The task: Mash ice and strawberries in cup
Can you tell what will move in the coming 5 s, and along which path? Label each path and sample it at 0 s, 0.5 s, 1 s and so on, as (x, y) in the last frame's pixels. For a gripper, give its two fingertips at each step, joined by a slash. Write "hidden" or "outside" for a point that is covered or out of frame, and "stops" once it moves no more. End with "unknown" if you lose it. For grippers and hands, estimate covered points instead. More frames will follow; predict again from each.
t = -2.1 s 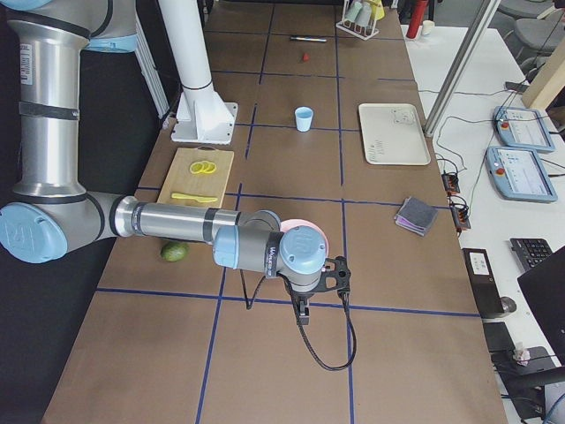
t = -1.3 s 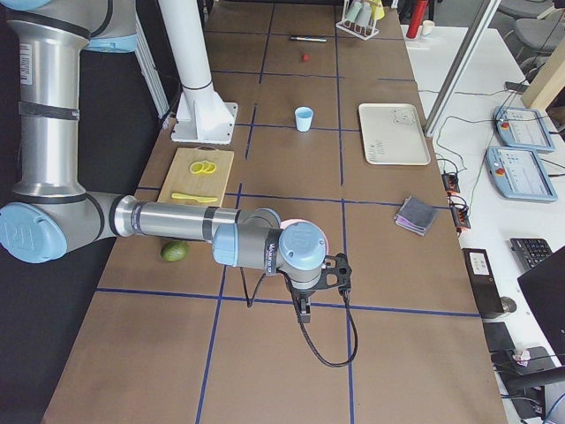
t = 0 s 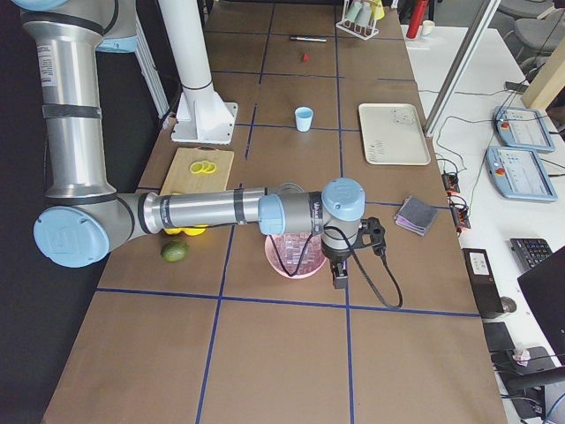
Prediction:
clear ice cube: (290, 249) (290, 249) (290, 249) (290, 249) (290, 249) (290, 249) (290, 249) (290, 249) (291, 242) (292, 232) (294, 222)
robot's right gripper: (334, 248)/(340, 277) (327, 224)/(328, 252) (306, 213)/(305, 238) (297, 224)/(295, 247) (293, 228)/(292, 246) (291, 232)/(290, 247) (291, 236)/(291, 250) (290, 236)/(290, 251) (289, 238)/(289, 252) (289, 241)/(289, 247) (291, 223)/(291, 229)

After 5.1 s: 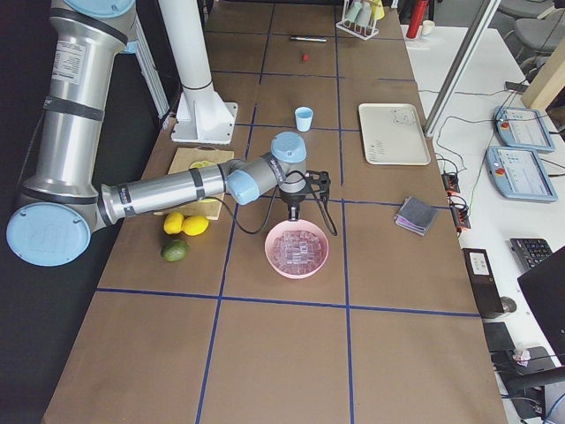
clear ice cube: (294, 219) (297, 179) (300, 138) (303, 107) (302, 108) hidden hidden hidden hidden hidden hidden
robot's right gripper: (296, 213)/(296, 219) (319, 164)/(319, 169) (310, 119)/(309, 122) (303, 104)/(302, 107) (304, 106)/(303, 109) (304, 105)/(303, 108) (305, 104)/(303, 108) (305, 102)/(303, 109) (306, 98)/(302, 109) (311, 97)/(307, 111) (313, 119)/(311, 136)

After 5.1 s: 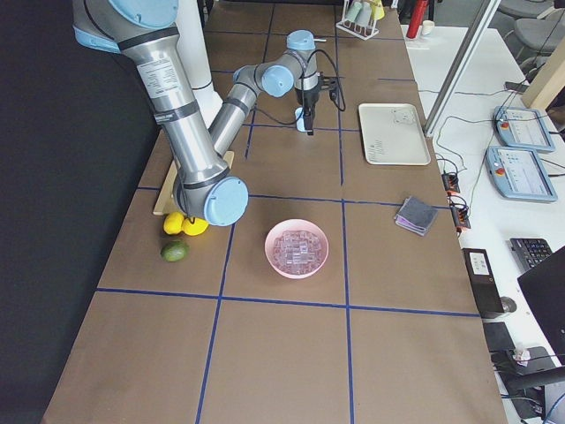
clear ice cube: (301, 259) (301, 259) (301, 259) (301, 259) (301, 259) (301, 259) (301, 259) (301, 258) (300, 257) (298, 247) (294, 221)
robot's right gripper: (312, 129)/(312, 146) (307, 169)/(310, 190) (302, 204)/(305, 226) (298, 226)/(302, 247) (298, 237)/(300, 255) (298, 242)/(300, 260) (297, 245)/(299, 262) (296, 247)/(298, 264) (296, 250)/(298, 263) (295, 246)/(295, 251) (291, 212)/(291, 217)

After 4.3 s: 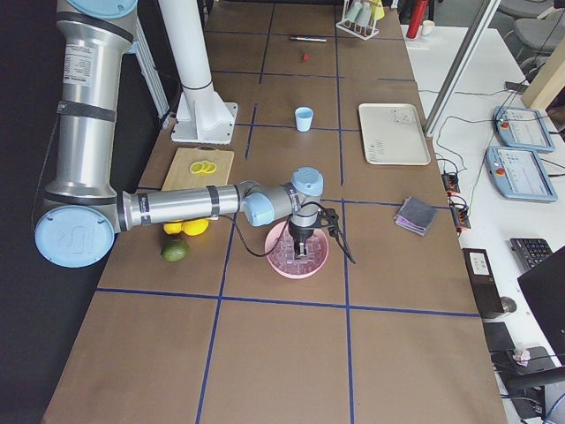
clear ice cube: (300, 257) (295, 231) (296, 194) (309, 137) (312, 114) (309, 109) (306, 106) (305, 109) hidden hidden hidden
robot's right gripper: (297, 251)/(297, 256) (288, 228)/(288, 233) (305, 171)/(306, 176) (313, 123)/(313, 127) (311, 102)/(310, 105) (310, 99)/(309, 102) (307, 105)/(306, 108) (306, 107)/(305, 110) (307, 101)/(304, 111) (307, 100)/(304, 114) (306, 119)/(304, 136)

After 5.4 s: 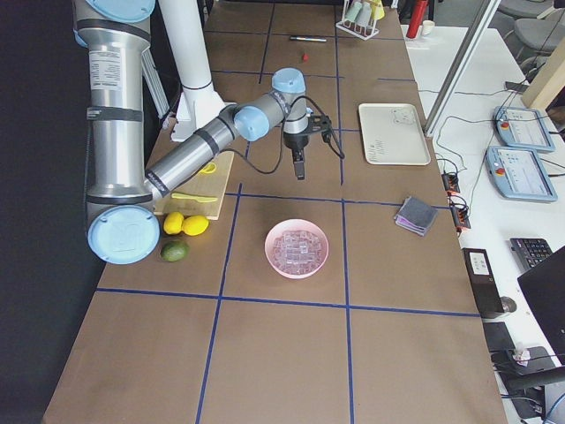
clear ice cube: (307, 253) (307, 253) (307, 253) (307, 253) (307, 253) (307, 253) (306, 248) (304, 239) (302, 229) (308, 173) (312, 125)
robot's right gripper: (300, 158)/(302, 178) (299, 205)/(301, 228) (302, 224)/(303, 247) (306, 232)/(306, 255) (307, 236)/(308, 256) (306, 240)/(307, 254) (305, 240)/(306, 254) (305, 245)/(305, 251) (302, 228)/(302, 233) (314, 170)/(314, 175) (310, 117)/(309, 121)

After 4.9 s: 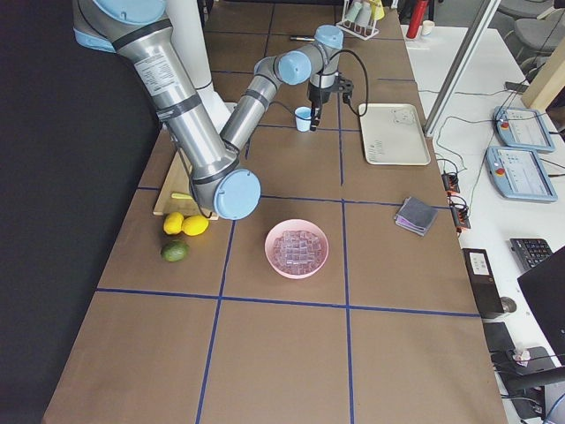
clear ice cube: (313, 129) (307, 115) (303, 106) (303, 108) hidden hidden hidden hidden hidden hidden hidden
robot's left gripper: outside outside outside outside outside outside outside (313, 9)/(311, 16) (307, 31)/(307, 38) (305, 47)/(305, 55) (305, 51)/(305, 59)
robot's right gripper: (313, 128)/(313, 132) (306, 104)/(305, 108) (304, 105)/(303, 108) (304, 106)/(303, 109) (304, 105)/(303, 110) (306, 99)/(303, 111) (313, 99)/(310, 113) (321, 110)/(318, 126) (331, 119)/(330, 137) (340, 151)/(342, 170) (337, 183)/(343, 205)

